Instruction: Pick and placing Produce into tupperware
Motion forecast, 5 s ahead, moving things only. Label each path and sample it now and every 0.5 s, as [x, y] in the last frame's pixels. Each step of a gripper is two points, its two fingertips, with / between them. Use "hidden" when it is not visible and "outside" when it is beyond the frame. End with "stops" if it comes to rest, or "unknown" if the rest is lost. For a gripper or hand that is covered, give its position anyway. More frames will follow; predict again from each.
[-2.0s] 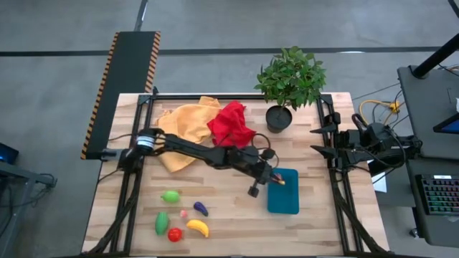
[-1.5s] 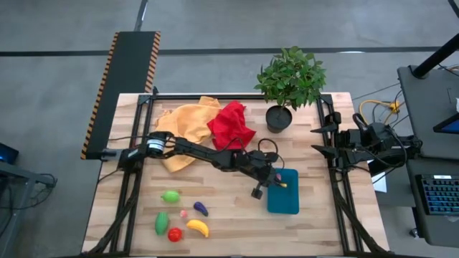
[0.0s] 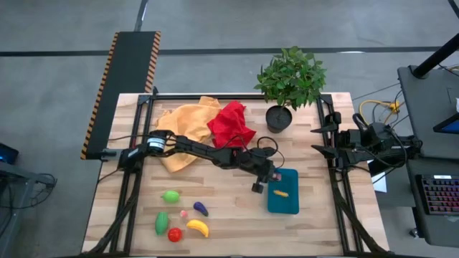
robot's left gripper: [280, 173]/[279, 178] [273, 170]/[272, 175] [251, 172]/[249, 177] [220, 181]/[218, 186] [206, 192]/[204, 197] [205, 200]/[201, 209] [202, 198]/[198, 211] [204, 200]/[200, 213] [204, 201]/[200, 213] [203, 205]/[201, 210] [206, 201]/[205, 206]

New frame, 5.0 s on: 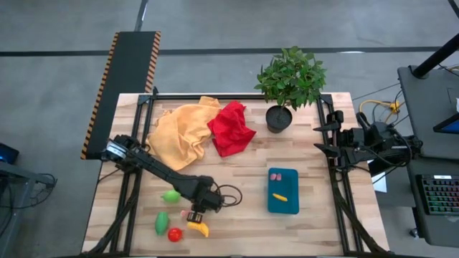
purple toy eggplant: hidden hidden [273, 178] [282, 182] stops
robot's left gripper: [206, 201]/[205, 206] [244, 185]/[243, 190] [273, 172]/[272, 178] [287, 179]/[286, 184] [290, 181]/[289, 187] [290, 179]/[288, 187] [287, 176]/[285, 185] [242, 173]/[241, 182] [188, 177]/[189, 187] [170, 181]/[172, 192] [160, 183]/[164, 200]

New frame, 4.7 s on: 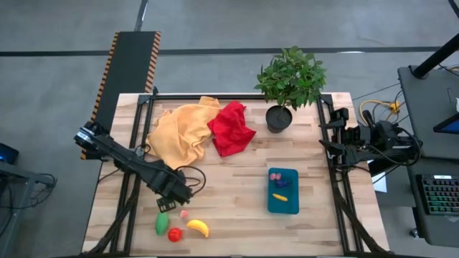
light green toy fruit: hidden hidden hidden hidden hidden hidden hidden hidden [258, 171] [275, 175] [279, 181]
robot's left gripper: [161, 183]/[164, 197] [171, 185]/[172, 203] [172, 188]/[173, 205] [172, 190]/[173, 206] [172, 191]/[172, 204] [173, 193]/[173, 203] [188, 187]/[188, 196] [229, 170]/[229, 180] [257, 163]/[256, 173] [282, 170]/[280, 180] [286, 177]/[283, 187]

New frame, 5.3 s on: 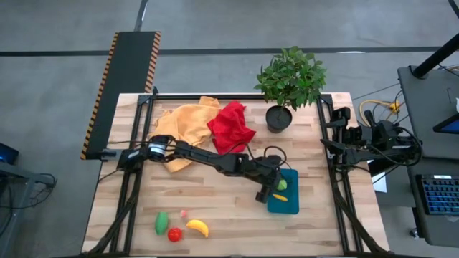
light green toy fruit: [280, 184] [284, 190] stops
robot's left gripper: [286, 180]/[283, 190] [287, 178]/[283, 192] [272, 180]/[268, 195] [223, 188]/[224, 204] [186, 200]/[196, 210] [178, 207]/[188, 216] [179, 210]/[189, 219] [180, 211]/[188, 220] [182, 213]/[186, 217] [188, 209]/[189, 212] [213, 198]/[214, 201]

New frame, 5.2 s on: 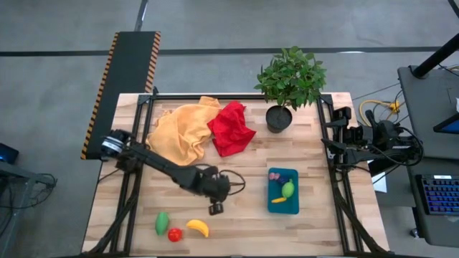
small pink toy radish: hidden [251, 185] [264, 184] [278, 183] [278, 188] [277, 193] [277, 198] stops
robot's left gripper: [224, 192]/[225, 195] [252, 182]/[252, 185] [266, 177]/[266, 180] [281, 181]/[280, 184] [281, 178]/[281, 185] [279, 181]/[277, 191] [250, 194]/[246, 204] [235, 215]/[230, 226] [231, 210]/[226, 228] [210, 213]/[209, 230] [202, 218]/[201, 234]

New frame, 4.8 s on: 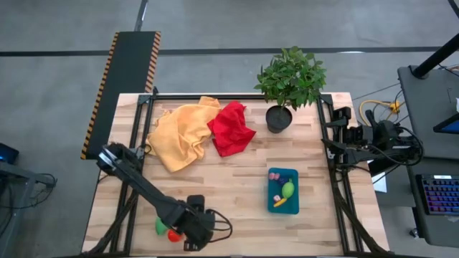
small yellow toy corn: [280, 202] [280, 202] [280, 202] [280, 202] [280, 202] [280, 202] [280, 202] [280, 202] [280, 202] [285, 211] [285, 211]
small pink toy radish: [277, 198] [277, 198] [277, 198] [277, 198] [277, 198] [277, 198] [277, 198] [277, 198] [277, 198] [275, 206] [275, 207]
yellow toy banana: hidden hidden hidden hidden hidden [249, 197] [268, 192] [282, 191] [283, 192] [282, 199] [280, 197]
robot's left gripper: [203, 218]/[202, 234] [199, 220]/[199, 236] [197, 217]/[197, 233] [197, 221]/[197, 231] [206, 212]/[205, 219] [253, 185]/[252, 192] [276, 179]/[275, 186] [286, 185]/[284, 192] [286, 185]/[284, 193] [286, 183]/[284, 193] [263, 177]/[262, 187]

